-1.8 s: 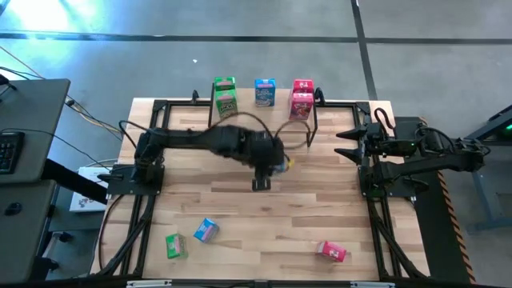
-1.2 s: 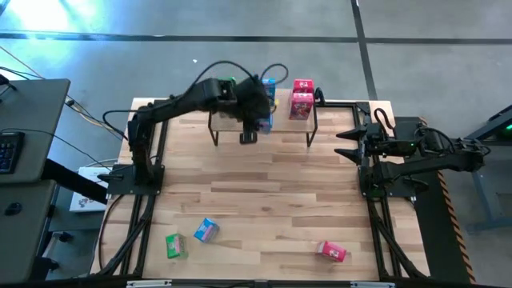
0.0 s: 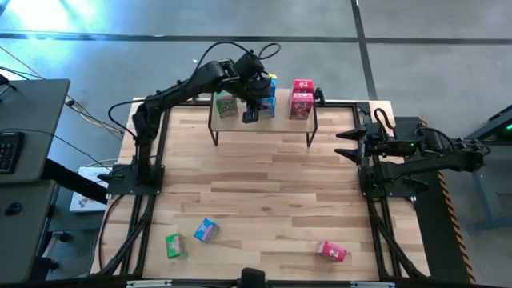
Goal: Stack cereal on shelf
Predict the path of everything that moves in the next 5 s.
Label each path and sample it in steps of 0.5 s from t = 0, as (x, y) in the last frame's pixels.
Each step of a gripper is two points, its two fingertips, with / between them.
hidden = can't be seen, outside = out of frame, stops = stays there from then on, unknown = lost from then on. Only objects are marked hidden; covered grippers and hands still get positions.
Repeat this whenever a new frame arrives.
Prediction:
robot's left gripper: (266, 101)/(265, 108) (264, 99)/(264, 107) (265, 100)/(265, 109) (265, 98)/(264, 109) (265, 93)/(264, 106) (265, 84)/(266, 97) (267, 96)/(269, 110) (260, 122)/(262, 136) (240, 135)/(243, 148) (227, 145)/(232, 159) (228, 144)/(232, 159)
robot's right gripper: (333, 149)/(335, 136) (333, 149)/(335, 136) (333, 149)/(335, 136) (333, 149)/(335, 136) (333, 149)/(335, 136) (333, 149)/(335, 136) (333, 149)/(335, 136) (333, 150)/(335, 137) (333, 149)/(335, 137) (330, 154)/(329, 141) (328, 171)/(322, 160)

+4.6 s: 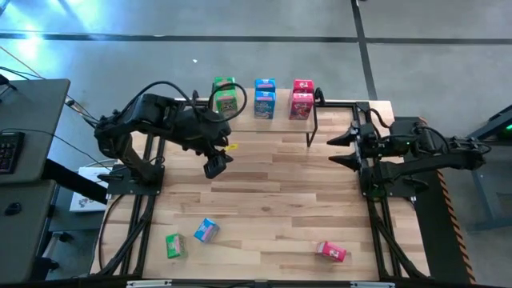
pink cereal box: (332, 251) (332, 251) (332, 251) (332, 251) (332, 251) (332, 251) (332, 251) (332, 251) (324, 247) (303, 231) (289, 195)
robot's left gripper: (227, 145)/(232, 159) (227, 141)/(231, 156) (218, 132)/(221, 147) (217, 131)/(219, 146) (217, 130)/(219, 146) (217, 131)/(219, 146) (217, 131)/(219, 146) (217, 130)/(219, 146) (216, 118)/(220, 134) (211, 97)/(217, 112) (204, 83)/(213, 96)
robot's right gripper: (328, 156)/(326, 143) (330, 173)/(322, 161) (321, 193)/(321, 180) (320, 230)/(325, 215) (332, 253)/(339, 238) (333, 258)/(341, 243) (334, 259)/(342, 244) (336, 257)/(341, 246) (329, 254)/(333, 248) (311, 236)/(315, 230) (297, 198)/(300, 192)

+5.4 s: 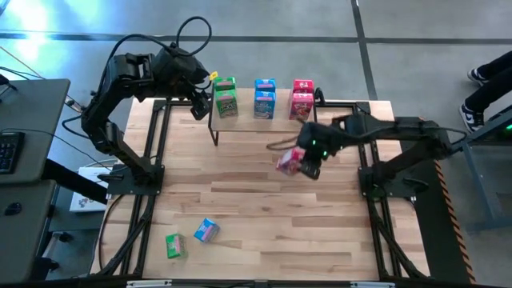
pink cereal box: (291, 162) (298, 136) (300, 116) stops
robot's right gripper: (301, 164)/(303, 158) (309, 135)/(311, 128) (309, 116)/(310, 109) (307, 118)/(308, 111) (308, 116)/(309, 109) (309, 115)/(310, 108) (311, 118)/(312, 111) (308, 118)/(308, 111) (307, 118)/(307, 111) (306, 118)/(308, 107) (308, 111)/(309, 100)

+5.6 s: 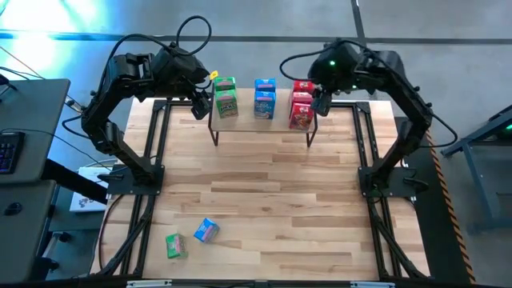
robot's left gripper: (204, 81)/(213, 94) (206, 79)/(215, 92) (219, 100)/(226, 109) (215, 138)/(221, 148) (209, 167)/(215, 179) (204, 190)/(213, 201) (191, 205)/(202, 214) (195, 215)/(206, 223) (198, 221)/(209, 228) (199, 225)/(210, 232) (200, 228)/(208, 234)
robot's right gripper: (309, 94)/(314, 83) (314, 103)/(319, 92) (317, 114)/(322, 103) (316, 125)/(320, 114) (315, 127)/(321, 117) (315, 131)/(320, 120) stops

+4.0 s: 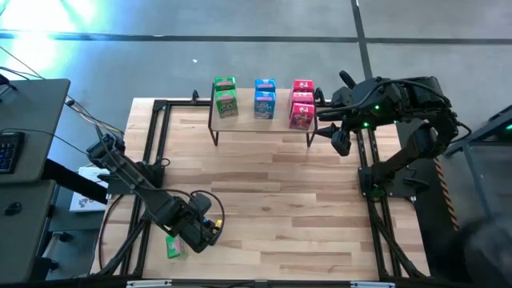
blue cereal box: (206, 230) (207, 230) (208, 230) (213, 229) (234, 224) (245, 199) (250, 172) (252, 163) (253, 154) (255, 147) (256, 145)
robot's left gripper: (198, 221)/(209, 228) (199, 225)/(210, 232) (200, 228)/(208, 234) (204, 231)/(210, 236) (224, 222)/(228, 228) (236, 194)/(238, 201) (241, 164)/(242, 172) (246, 146)/(246, 154) (248, 141)/(248, 149) (248, 142)/(248, 149) (253, 140)/(252, 148)
robot's right gripper: (316, 132)/(319, 121) (316, 133)/(319, 121) (316, 133)/(319, 122) (316, 135)/(319, 124) (316, 138)/(318, 126) (314, 144)/(316, 128) (299, 148)/(302, 130) (283, 147)/(285, 127) (264, 144)/(267, 124) (256, 151)/(257, 131) (259, 150)/(260, 130)

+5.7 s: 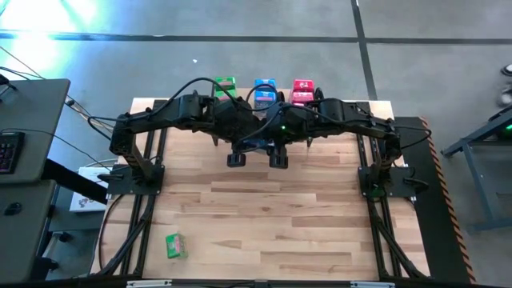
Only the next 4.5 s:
blue cereal box: (258, 143) (258, 143) (258, 143) (258, 143) (258, 142) (258, 141) (258, 140) (258, 135) (259, 127) (260, 119)
robot's left gripper: (256, 139)/(255, 147) (256, 138)/(256, 147) (256, 138)/(256, 146) (256, 135)/(256, 146) (254, 133)/(254, 145) (254, 131)/(254, 143) (254, 129)/(254, 143) (249, 124)/(250, 139) (246, 121)/(246, 137) (238, 106)/(241, 121)
robot's right gripper: (261, 147)/(262, 132) (261, 145)/(262, 134) (261, 145)/(262, 134) (261, 144)/(262, 134) (262, 143)/(263, 132) (262, 141)/(264, 131) (262, 140)/(264, 130) (265, 139)/(268, 129) (267, 129)/(269, 119) (263, 117)/(263, 108)

